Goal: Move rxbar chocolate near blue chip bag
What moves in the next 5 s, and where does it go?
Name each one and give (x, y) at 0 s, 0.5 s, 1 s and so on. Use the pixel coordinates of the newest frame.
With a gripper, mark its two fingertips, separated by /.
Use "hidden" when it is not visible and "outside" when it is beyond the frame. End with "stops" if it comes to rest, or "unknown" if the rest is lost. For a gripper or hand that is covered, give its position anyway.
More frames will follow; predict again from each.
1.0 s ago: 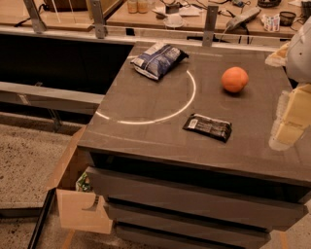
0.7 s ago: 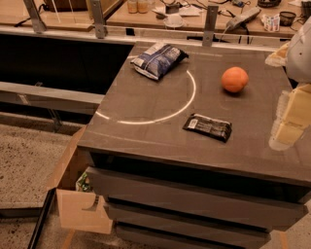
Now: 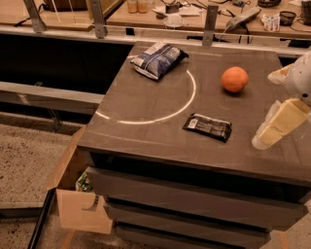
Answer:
black rxbar chocolate bar: (208, 127) (208, 127) (208, 127) (208, 127) (208, 127) (208, 126) (209, 123) (199, 111) (190, 100) (188, 89) (186, 79)
robot gripper with yellow fingers: (257, 145)/(269, 77) (241, 147)/(256, 86) (230, 149)/(245, 92) (220, 152)/(237, 98) (211, 148)/(226, 106) (210, 139)/(219, 114) (211, 130)/(217, 115) (201, 117)/(207, 104) (190, 105)/(197, 92) (186, 95)/(194, 83) (183, 85)/(191, 73)

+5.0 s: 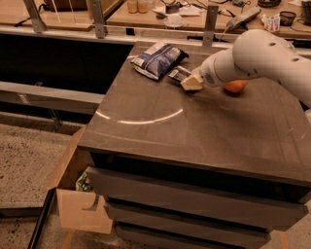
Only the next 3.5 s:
robot gripper with yellow fingers: (183, 85)/(191, 73) (182, 83)/(191, 71) (182, 81)/(191, 70) (179, 82)/(201, 58) (181, 75)/(214, 41) (200, 62)/(233, 24) (226, 53)/(259, 16) (246, 52)/(279, 15)

